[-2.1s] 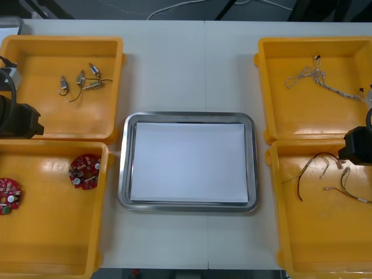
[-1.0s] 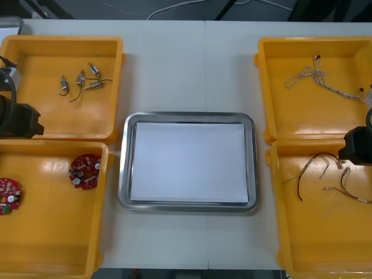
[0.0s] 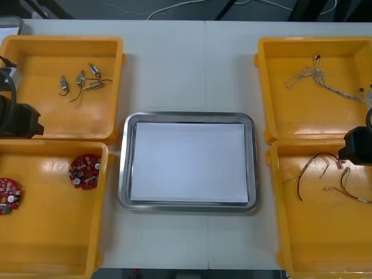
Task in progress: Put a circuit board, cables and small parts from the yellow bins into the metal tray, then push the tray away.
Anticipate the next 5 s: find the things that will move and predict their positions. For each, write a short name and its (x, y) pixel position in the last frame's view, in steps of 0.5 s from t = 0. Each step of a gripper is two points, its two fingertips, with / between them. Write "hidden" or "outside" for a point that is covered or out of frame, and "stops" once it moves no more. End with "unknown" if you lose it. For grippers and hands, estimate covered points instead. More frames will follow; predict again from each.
robot's left gripper: (41, 131)/(20, 132) (41, 131)/(20, 132) (41, 131)/(20, 132) (41, 131)/(20, 132) (41, 132)/(20, 132) (35, 139)/(15, 141) (7, 177)/outside outside outside outside outside
robot's right gripper: (341, 157)/(365, 159) (341, 157)/(365, 159) (341, 157)/(365, 159) (341, 157)/(365, 159) (338, 162)/(361, 164) (348, 166)/(370, 158) (356, 180)/(369, 166) (369, 185)/outside outside outside (370, 203)/outside

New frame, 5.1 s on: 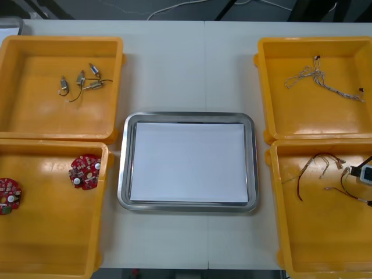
round red circuit board: (6, 196) (6, 196) (6, 196) (6, 196) (6, 196) (6, 196) (6, 196) (7, 196) (8, 194) (9, 191) (8, 183)
multicoloured wire harness: (355, 189) (355, 189) (355, 189) (355, 189) (355, 189) (353, 187) (352, 185) (353, 181) (356, 176) (356, 172) (355, 167)
robot's left gripper: outside (6, 200)/outside (4, 205)/outside (6, 208)/outside (12, 213)/outside (12, 214)/outside (16, 213)/outside (14, 212)/(5, 210) (12, 211)/(9, 210) (10, 210)/(7, 209) (8, 205)/(4, 204)
robot's right gripper: (369, 204)/outside (367, 207)/(370, 189) (364, 209)/(366, 192) (365, 209)/(368, 191) (363, 209)/(366, 191) (364, 200)/(364, 199) (360, 199)/(360, 199) outside outside outside (364, 181)/(365, 181)

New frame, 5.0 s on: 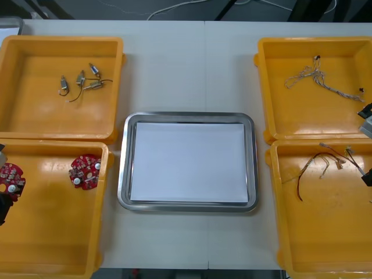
round red circuit board: (8, 183) (24, 157) (46, 146) (73, 144) (94, 150) hidden hidden hidden hidden hidden hidden
robot's left gripper: (8, 205)/(4, 204) (25, 177)/(22, 177) (49, 167)/(46, 167) (81, 166)/(77, 166) (99, 172)/(96, 172) (115, 165)/(111, 165) (148, 170)/(144, 170) (156, 180)/(153, 180) (160, 187)/(157, 187) (156, 192)/(153, 191) (159, 189)/(151, 188)

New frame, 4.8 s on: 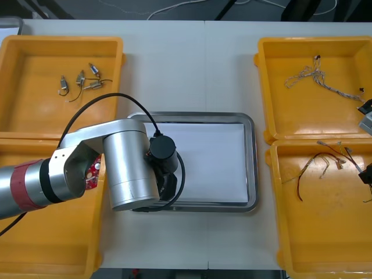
multicoloured wire harness: (353, 166) (353, 166) (353, 166) (342, 162) (318, 158) (274, 161) (238, 166) (214, 172) (210, 176) (206, 177) (206, 178)
robot's left gripper: (156, 190)/(153, 189) (164, 188)/(147, 186) (165, 178)/(143, 177) (121, 148)/(97, 148) (90, 113)/(65, 116) (68, 93)/(45, 94) (57, 75)/(35, 76) (59, 77)/(38, 81) (63, 76)/(44, 79) (72, 74)/(54, 78) (64, 82)/(47, 85)
robot's right gripper: (362, 179)/(362, 178) (362, 179)/(362, 178) (362, 179)/(362, 178) (360, 177)/(361, 177) (328, 169)/(328, 169) (287, 170)/(287, 169) (240, 170)/(240, 170) (220, 175)/(220, 175) (214, 182)/(214, 182) (209, 185)/(209, 185) (210, 195)/(209, 175)

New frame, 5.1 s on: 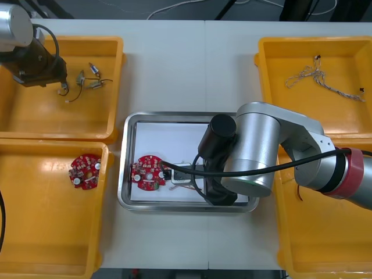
small metal solenoid with black lead: (64, 85) (64, 85) (64, 85) (64, 85) (64, 85) (64, 81) (64, 76) (58, 62) (65, 68) (84, 93) (104, 121)
robot's left gripper: (64, 81)/(46, 84) (69, 79)/(51, 82) (69, 81)/(52, 85) (71, 80)/(54, 84) (72, 84)/(55, 88) (67, 88)/(62, 89) (70, 82)/(65, 83) (66, 68)/(60, 68) (74, 72)/(68, 73) (90, 93)/(84, 95) (111, 129)/(105, 130)
robot's right gripper: (211, 195)/(210, 175) (221, 180)/(222, 159) (229, 152)/(238, 133) (255, 134)/(272, 122) (297, 125)/(316, 120) (324, 116)/(346, 115) (335, 111)/(357, 113) (340, 95)/(360, 99) (335, 74)/(354, 76) (335, 77)/(354, 74) (334, 78)/(352, 75)

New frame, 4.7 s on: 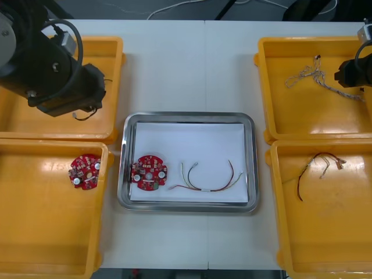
small metal solenoid with black lead: (92, 105) (112, 131) (126, 128) (141, 124) (145, 127) (145, 131) (142, 134) (138, 137) stops
white twisted cable bundle: (321, 80) (321, 80) (321, 80) (321, 80) (320, 82) (318, 86) (318, 94) stops
robot's left gripper: (99, 107)/(93, 109) (118, 135)/(112, 136) (135, 125)/(130, 126) (149, 123)/(144, 124) (148, 131)/(143, 131) (150, 132)/(145, 132) (146, 134)/(141, 134) (145, 138)/(139, 138) (155, 137)/(137, 137) (151, 136)/(131, 136) (113, 104)/(92, 104)
robot's right gripper: (336, 77)/(354, 75) (330, 80)/(347, 78) (318, 86)/(335, 85) (318, 85)/(329, 84) (322, 84)/(322, 84) (317, 85)/(317, 85) (315, 98)/(315, 98) (307, 100)/(322, 97) (319, 102)/(333, 96) (334, 107)/(347, 98) (336, 109)/(346, 97)

